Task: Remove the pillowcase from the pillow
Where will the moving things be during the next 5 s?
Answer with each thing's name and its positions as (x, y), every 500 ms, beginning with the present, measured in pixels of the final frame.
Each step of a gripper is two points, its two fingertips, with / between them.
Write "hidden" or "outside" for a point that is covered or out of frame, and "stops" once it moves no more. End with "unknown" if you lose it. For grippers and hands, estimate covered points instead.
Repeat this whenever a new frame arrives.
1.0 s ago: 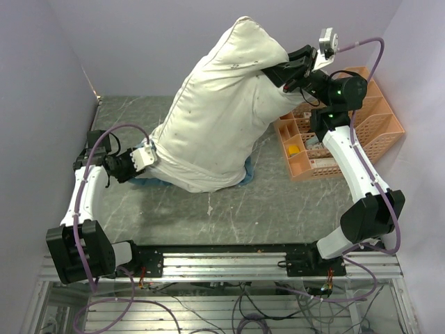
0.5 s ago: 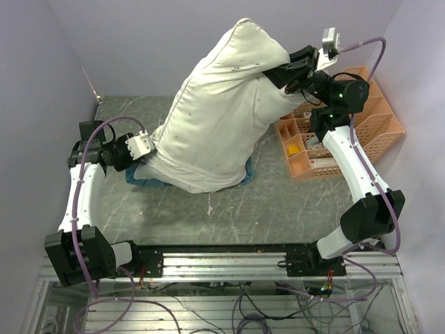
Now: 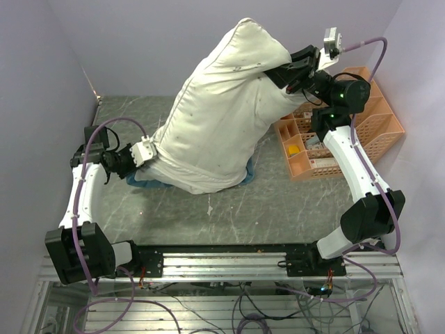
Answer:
white pillow: (220, 117) (231, 111) (266, 91) (299, 78) (277, 71) (228, 85) (220, 87) (192, 127) (189, 141) (204, 137) (204, 152)
blue-trimmed pillowcase: (192, 171) (194, 169) (185, 175) (166, 178) (154, 176) (150, 177) (150, 178) (150, 177) (149, 176) stops
robot's left gripper: (138, 162)/(140, 168) (136, 169)/(136, 169) (114, 181)/(114, 181) (97, 176)/(97, 176) (95, 142)/(102, 148) (95, 102)/(119, 113) (77, 120)/(102, 126) (78, 122)/(103, 127) (80, 129)/(105, 134) (90, 144)/(113, 146) (125, 158)/(146, 162)
robot's right gripper: (260, 63)/(260, 60) (270, 60)/(271, 58) (344, 49)/(345, 48) (369, 38)/(370, 37) (329, 22)/(330, 21) (270, 20)/(271, 19) (261, 22)/(263, 21) (158, 134)/(158, 131) (168, 186)/(170, 183) (196, 172)/(217, 153) (225, 189)/(246, 177)

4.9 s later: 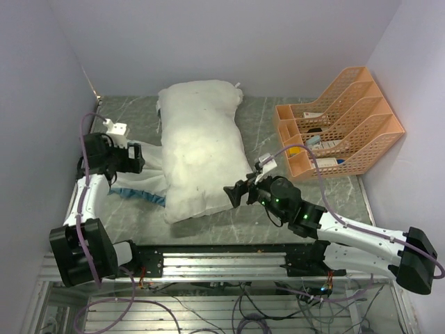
robot's left gripper: (123, 158)/(144, 162) (133, 163)/(154, 166) (128, 162)/(150, 166) (131, 174)/(153, 178) (127, 177)/(150, 179) (126, 181)/(149, 183) stops
robot's right gripper: (225, 186)/(246, 174) (265, 165)/(289, 170) (298, 171)/(321, 183) (312, 170)/(333, 186) (306, 174)/(330, 185) (314, 174)/(336, 190) (321, 178)/(342, 195) (309, 181)/(333, 192) (302, 182)/(326, 189) (297, 178)/(323, 182) (294, 178)/(320, 180)

